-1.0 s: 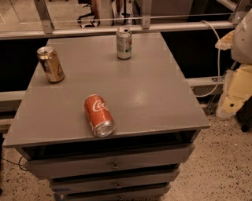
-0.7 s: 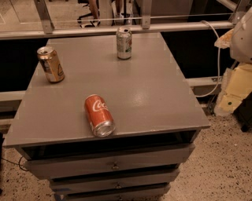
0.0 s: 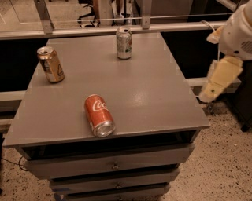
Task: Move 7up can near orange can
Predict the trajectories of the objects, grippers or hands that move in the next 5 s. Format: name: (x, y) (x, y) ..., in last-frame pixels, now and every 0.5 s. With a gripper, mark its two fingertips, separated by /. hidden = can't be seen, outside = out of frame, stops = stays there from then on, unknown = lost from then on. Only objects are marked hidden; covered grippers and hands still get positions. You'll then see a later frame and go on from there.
silver 7up can: (124, 44) (124, 44) (124, 44) (124, 44) (124, 44) (124, 44) (124, 44) (124, 44) (124, 44) (119, 39) (111, 37)
robot gripper: (204, 99)/(207, 39) (178, 78)/(192, 33) (169, 71)/(187, 31) (160, 66)/(184, 34) (148, 60)/(173, 33) (135, 53)/(157, 30) (122, 46)/(141, 27) (118, 45)/(132, 29) (114, 44)/(122, 32) (109, 39)/(115, 30) (101, 36)/(107, 27)

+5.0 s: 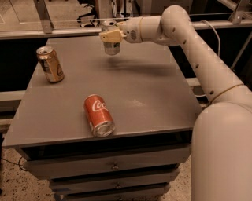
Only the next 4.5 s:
silver 7up can: (111, 37) (98, 41) (85, 44) (71, 50) (63, 55) (64, 58) (64, 60) (64, 62) stops
orange can: (51, 65) (51, 65) (51, 65) (50, 65) (47, 65) (46, 65) stops
robot gripper: (101, 36)/(107, 27) (88, 40)/(94, 30) (75, 43)/(81, 33) (60, 49)/(67, 38) (53, 55)/(59, 43) (53, 58)/(60, 45) (53, 61)/(60, 47) (56, 65)/(61, 45) (65, 69)/(65, 40) (82, 56)/(87, 23)

